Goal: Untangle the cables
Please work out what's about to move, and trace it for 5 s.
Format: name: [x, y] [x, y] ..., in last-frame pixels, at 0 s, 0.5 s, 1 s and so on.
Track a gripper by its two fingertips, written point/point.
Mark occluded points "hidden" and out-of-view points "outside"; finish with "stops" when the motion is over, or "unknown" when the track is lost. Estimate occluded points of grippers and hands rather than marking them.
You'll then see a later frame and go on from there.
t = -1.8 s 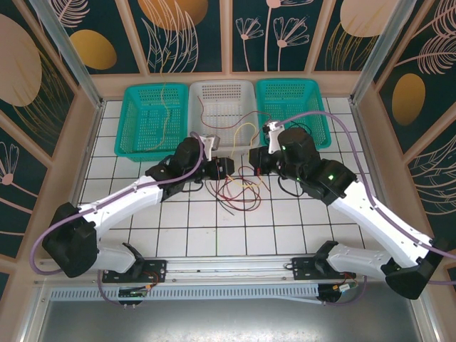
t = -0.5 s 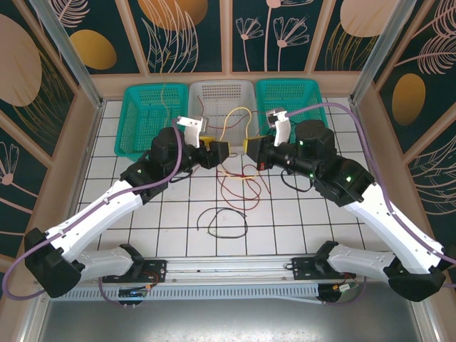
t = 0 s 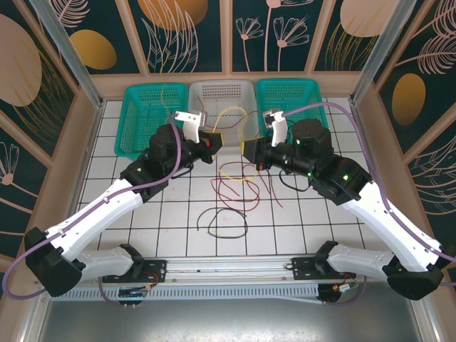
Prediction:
yellow cable: [234, 148] [220, 133] [176, 102] [163, 110] [159, 126] stops
black cable: [224, 222] [224, 222] [224, 222] [224, 222] [224, 222] [224, 222] [224, 222] [224, 222] [226, 195] [241, 145] [280, 109]
robot's left gripper: [221, 133]/[221, 134] [216, 134]/[216, 134] [156, 96]/[156, 96] [148, 105]/[148, 105] [143, 116]/[154, 107] [148, 131]/[159, 124] [189, 167]/[198, 163] [187, 173]/[196, 169] [188, 170]/[197, 166] [198, 161]/[205, 158] [213, 167]/[221, 165]
robot's right gripper: [241, 144]/[243, 144] [269, 122]/[284, 126] [236, 162]/[251, 165] [240, 178]/[253, 178] [243, 181]/[247, 180] [240, 178]/[240, 178] [225, 200]/[238, 196] [218, 245]/[231, 235] [219, 210]/[219, 210] [234, 138]/[234, 138] [277, 76]/[277, 76]

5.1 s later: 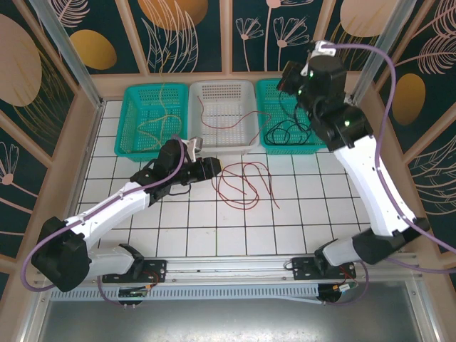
black cable: [291, 105] [299, 117] [289, 132] stops
red cable: [249, 179] [249, 179] [249, 179] [249, 179] [249, 179] [245, 177] [239, 174] [234, 170] [229, 160] [228, 128] [229, 83]
robot's left gripper: [214, 167]/[221, 165] [211, 172]/[219, 170] [208, 168]/[218, 167] [208, 168]/[218, 167] [207, 165]/[216, 164] [207, 165]/[216, 164] [210, 164]/[220, 162] [222, 159]/[230, 155] [230, 163]/[232, 161] [237, 123]/[237, 123] [233, 70]/[233, 70]
robot's right gripper: [290, 66]/[290, 66] [303, 71]/[306, 73] [289, 88]/[301, 93] [262, 175]/[272, 176] [269, 186]/[273, 186] [273, 192]/[274, 192] [251, 189]/[251, 189] [234, 177]/[234, 177] [227, 177]/[227, 177] [279, 136]/[294, 138] [271, 154]/[284, 156]

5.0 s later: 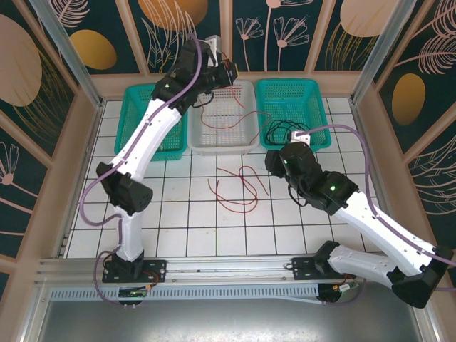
red cable: [229, 83] [222, 112] [222, 118] stops
red cable: [234, 193] [234, 193] [234, 193] [234, 193] [234, 193] [234, 193] [233, 192] [235, 160] [224, 105] [229, 105] [227, 118]
robot's left gripper: [233, 70]/[234, 70] [216, 95]/[235, 92] [223, 154]/[237, 155] [249, 193]/[260, 198] [253, 201]/[259, 204] [253, 203]/[259, 206] [253, 204]/[253, 204] [249, 166]/[249, 166] [232, 112]/[232, 112] [237, 82]/[237, 82] [225, 80]/[242, 79]
robot's right gripper: [271, 154]/[284, 155] [266, 158]/[280, 159] [271, 157]/[284, 159] [277, 155]/[289, 159] [283, 156]/[295, 159] [285, 157]/[297, 160] [285, 156]/[296, 159] [284, 152]/[295, 155] [283, 152]/[293, 155] stops

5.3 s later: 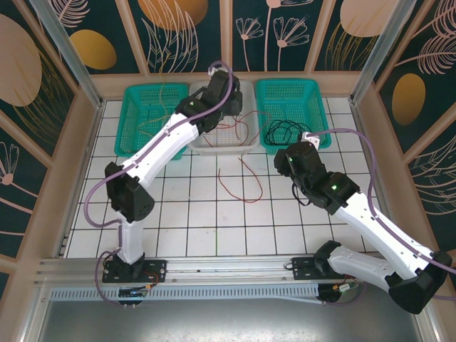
red cable: [242, 183] [242, 183] [242, 183] [242, 183] [242, 183] [239, 183] [239, 179] [247, 161] [240, 123] [221, 103] [216, 122]
robot's left gripper: [220, 98]/[235, 98] [239, 159]/[252, 163] [230, 185]/[242, 189] [243, 175]/[261, 178] [245, 179]/[259, 180] [252, 180]/[254, 180] [244, 182]/[244, 182] [254, 158]/[254, 158] [255, 120]/[255, 120] [218, 74]/[218, 74] [206, 97]/[224, 93]
robot's right gripper: [281, 154]/[291, 157] [281, 154]/[291, 157] [283, 154]/[294, 157] [285, 155]/[295, 159] [288, 157]/[298, 160] [288, 157]/[299, 161] [287, 156]/[296, 160] [265, 153]/[276, 155] [234, 157]/[241, 159] [220, 175]/[227, 176] [261, 160]/[270, 164]

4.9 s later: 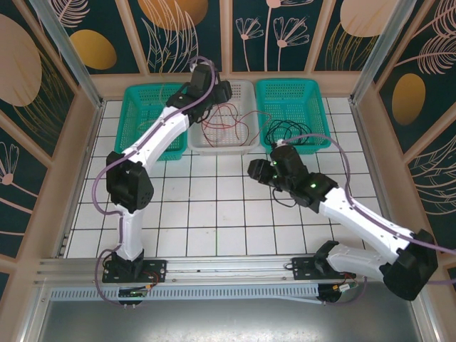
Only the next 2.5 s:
robot's left gripper: [210, 91]/[224, 87] [175, 95]/[202, 89] [115, 161]/[142, 152] [102, 174]/[126, 160] [112, 159]/[137, 150] [115, 160]/[140, 152]
robot's right gripper: [251, 167]/[259, 170] [290, 133]/[306, 140] [322, 151]/[341, 164] [326, 164]/[345, 175] [313, 154]/[337, 160] [312, 154]/[336, 159]

